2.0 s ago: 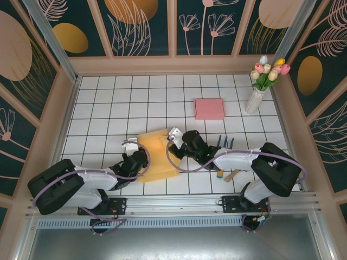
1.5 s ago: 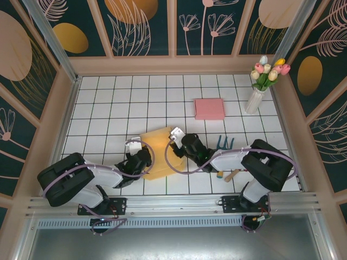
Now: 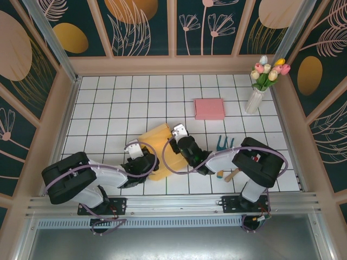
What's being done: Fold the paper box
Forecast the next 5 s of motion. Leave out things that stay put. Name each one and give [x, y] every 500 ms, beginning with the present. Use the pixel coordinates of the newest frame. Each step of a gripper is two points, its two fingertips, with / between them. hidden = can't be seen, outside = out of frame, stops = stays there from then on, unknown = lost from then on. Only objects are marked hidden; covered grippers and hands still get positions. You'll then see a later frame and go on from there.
yellow paper box: [163, 153] [164, 152] [164, 151] [165, 152] [168, 154] [169, 155] [170, 156] [177, 150] [185, 142] [173, 143] [161, 144]
robot's left gripper: [142, 147]/[143, 147] [143, 147]/[144, 147] [145, 146]/[146, 146] [144, 142]/[145, 142] [150, 142]/[151, 142] [151, 142]/[152, 142] [151, 141]/[153, 141] [160, 132]/[161, 132] [174, 123]/[175, 124] [172, 127]/[172, 128] [177, 131]/[175, 134]
robot's right gripper: [172, 135]/[180, 131] [170, 130]/[176, 127] [173, 129]/[178, 127] [177, 133]/[188, 129] [180, 130]/[192, 127] [184, 133]/[195, 131] [184, 133]/[196, 131] [189, 130]/[202, 127] [216, 128]/[230, 126] [214, 130]/[228, 127] [214, 131]/[228, 129]

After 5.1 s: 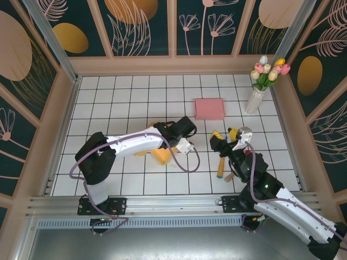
yellow paper box: [158, 145] [164, 142] [170, 139] [171, 138] [172, 138] [174, 140] [173, 140] [173, 140] stops
robot's left gripper: [177, 131]/[173, 135] [179, 128]/[171, 137] [185, 117]/[186, 127] [145, 130]/[159, 133] [147, 134]/[160, 136] [157, 134]/[158, 135] [155, 138]/[155, 138] [155, 139]/[155, 140] [155, 140]/[156, 140] [151, 139]/[151, 140] [153, 137]/[153, 138]
robot's right gripper: [214, 131]/[228, 129] [213, 132]/[228, 130] [212, 132]/[226, 130] [192, 134]/[205, 130] [186, 136]/[198, 132] [183, 135]/[192, 130] [185, 132]/[191, 127] [184, 135]/[189, 130] [181, 136]/[184, 132] [186, 140]/[187, 139] [187, 135]/[187, 134]

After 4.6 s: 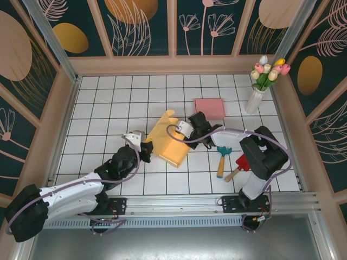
yellow paper box: [170, 140] [171, 139] [172, 138] [176, 140] [179, 146] [179, 145] [179, 149] [181, 153] [182, 155] [181, 157] [179, 153]
robot's left gripper: [151, 139]/[152, 140] [153, 137]/[154, 137] [156, 137]/[157, 137] [158, 138]/[158, 138] [163, 143]/[163, 143] [159, 145]/[159, 145] [161, 147]/[161, 147] [162, 150]/[162, 150] [162, 152]/[162, 152] [163, 153]/[163, 154] [145, 135]/[150, 139]
robot's right gripper: [185, 139]/[186, 138] [187, 135]/[188, 133] [183, 136]/[189, 127] [191, 122]/[200, 116] [205, 128]/[216, 124] [200, 126]/[206, 119] [197, 130]/[200, 121] [200, 131]/[203, 122] [195, 141]/[196, 131] [191, 147]/[191, 143] [193, 139]/[193, 138]

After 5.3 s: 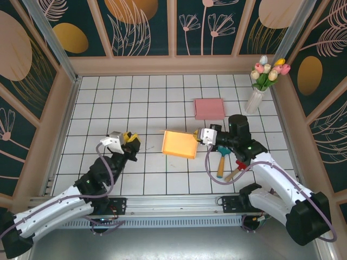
yellow paper box: [179, 144] [177, 143] [175, 140] [174, 142] [174, 147] [174, 149] [173, 148] [173, 150] [173, 149] stops
robot's left gripper: [131, 133]/[137, 134] [146, 129]/[150, 130] [149, 129]/[154, 130] [148, 130]/[153, 131] [153, 135]/[158, 136] [154, 140]/[158, 141] [142, 134]/[147, 134] [155, 134]/[162, 135] [156, 139]/[162, 140] [153, 143]/[160, 144] [152, 144]/[158, 145]
robot's right gripper: [194, 135]/[195, 134] [194, 135]/[194, 135] [190, 133]/[191, 132] [189, 135]/[189, 134] [187, 139]/[187, 138] [187, 142]/[187, 141] [186, 143]/[186, 143] [188, 150]/[188, 145] [191, 159]/[190, 147] [190, 147]/[193, 136] [190, 133]/[196, 132]

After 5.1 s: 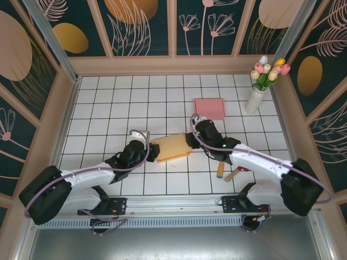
yellow paper box: [172, 147] [170, 150] [170, 151] [169, 151] [169, 150] [167, 158] [162, 162] [164, 161] [167, 159] stops
robot's left gripper: [152, 144]/[158, 145] [152, 146]/[159, 147] [139, 150]/[151, 143] [140, 158]/[151, 148] [150, 164]/[159, 155] [149, 158]/[159, 149] [142, 159]/[154, 149] [140, 160]/[153, 150] [151, 150]/[162, 141] [145, 150]/[161, 142] [138, 155]/[154, 147]
robot's right gripper: [188, 135]/[195, 134] [179, 144]/[187, 141] [178, 144]/[187, 142] [178, 143]/[186, 142] [178, 144]/[186, 143] [175, 152]/[182, 151] [172, 157]/[179, 158] [172, 158]/[179, 158] [177, 158]/[184, 159] [180, 156]/[187, 157] [180, 157]/[187, 159]

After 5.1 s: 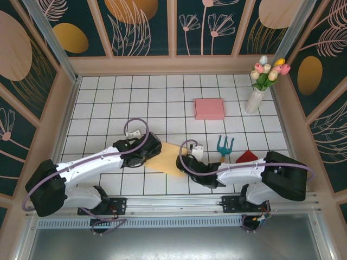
robot's left gripper: [138, 155]/[154, 148] [143, 160]/[159, 153] [146, 161]/[162, 155] [148, 163]/[162, 157] [149, 165]/[161, 158] stops
robot's right gripper: [180, 158]/[187, 159] [180, 158]/[187, 159] [180, 158]/[187, 159] [180, 157]/[187, 158] [180, 157]/[187, 158] [180, 156]/[187, 158] [179, 161]/[187, 161] [178, 162]/[186, 162] [180, 165]/[188, 165] [178, 166]/[186, 166] [179, 166]/[185, 167]

